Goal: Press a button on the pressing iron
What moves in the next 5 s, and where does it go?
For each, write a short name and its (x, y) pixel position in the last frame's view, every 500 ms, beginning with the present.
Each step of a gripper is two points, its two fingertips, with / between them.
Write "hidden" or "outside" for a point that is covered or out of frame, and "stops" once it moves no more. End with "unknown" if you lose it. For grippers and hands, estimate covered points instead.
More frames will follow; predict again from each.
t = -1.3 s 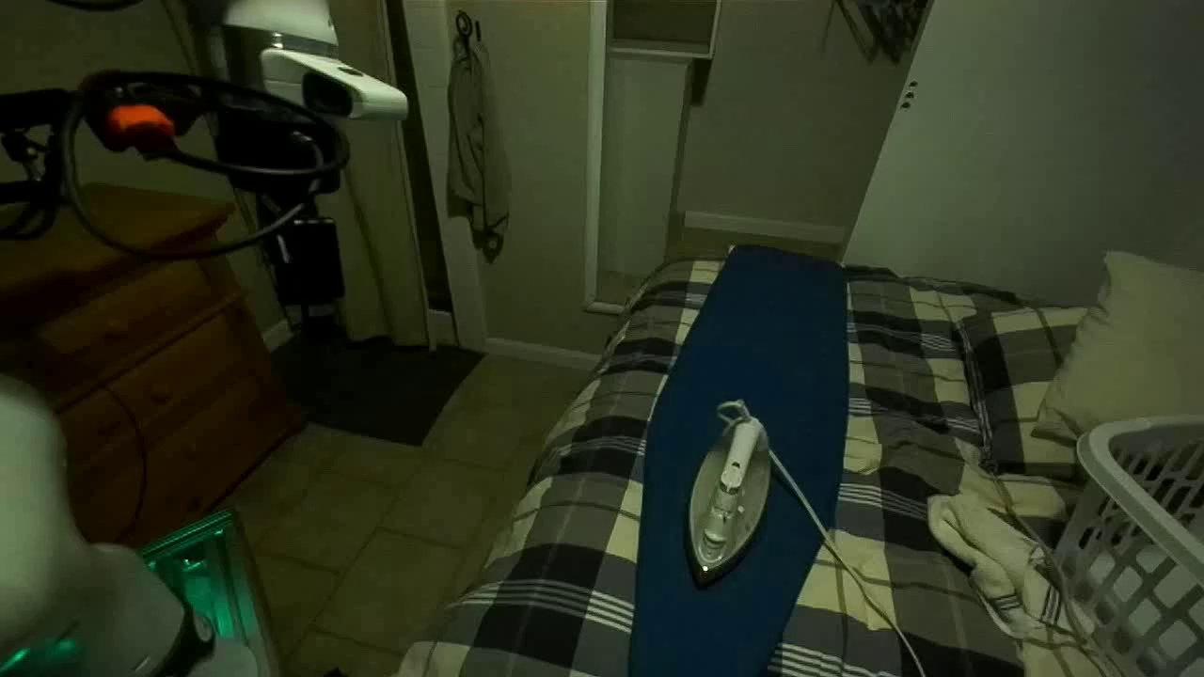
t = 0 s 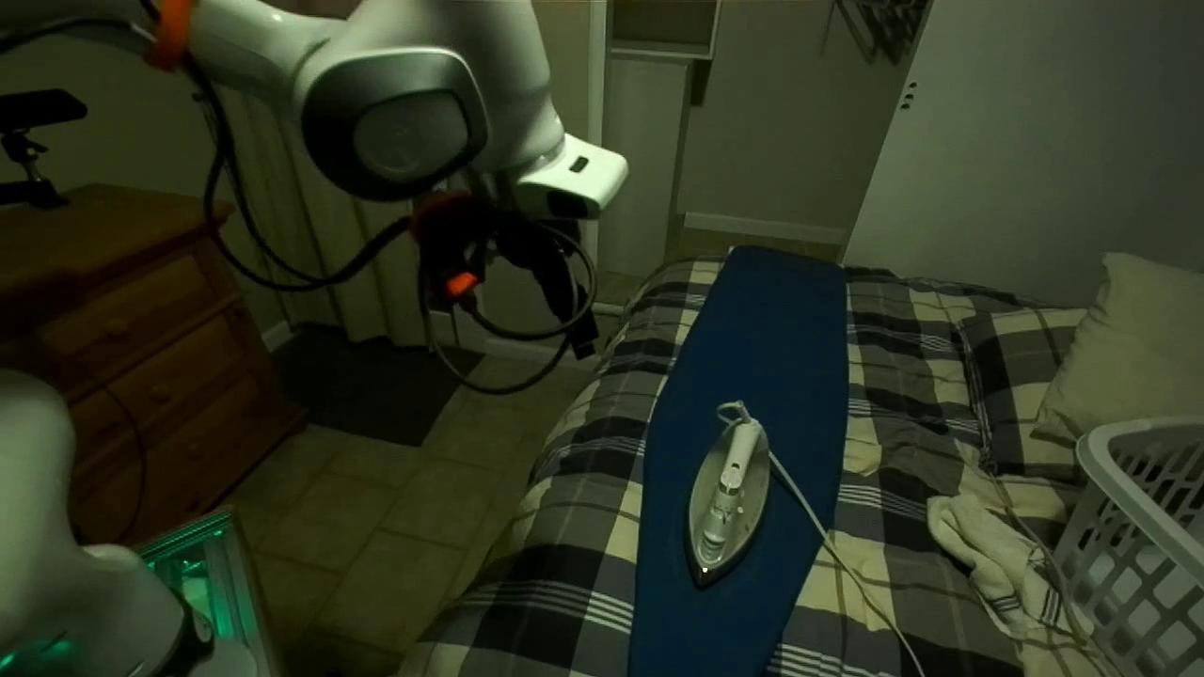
gripper: (587, 353)/(561, 307) (620, 360)/(594, 314) (648, 378)/(611, 337) (687, 411)/(649, 384) (702, 433)/(691, 426) (711, 461)/(708, 459) (721, 470)/(718, 467) (719, 476)/(716, 473) stops

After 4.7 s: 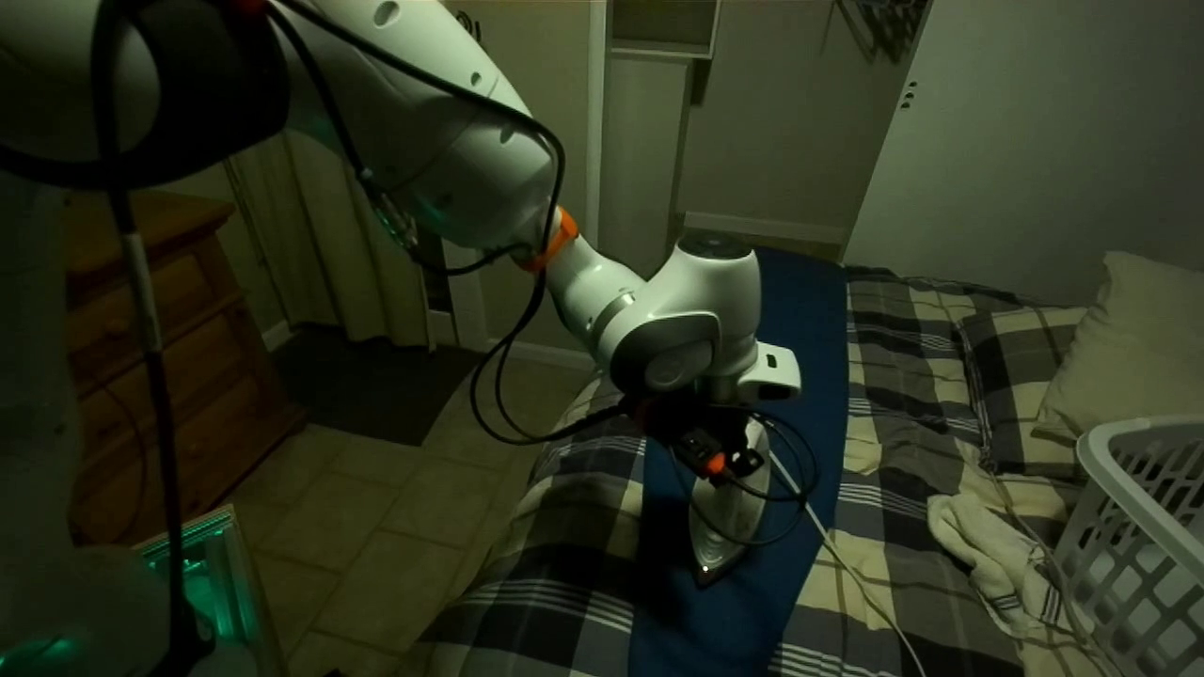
gripper: (721, 484)/(718, 481) (719, 483)/(716, 481) (717, 485)/(715, 483) (717, 488)/(714, 485) (717, 489)/(714, 486) (719, 487)/(716, 485) (721, 483)/(718, 481) (727, 470)/(719, 464) (756, 461)/(721, 437) (791, 440)/(734, 408) (791, 413)/(730, 382)

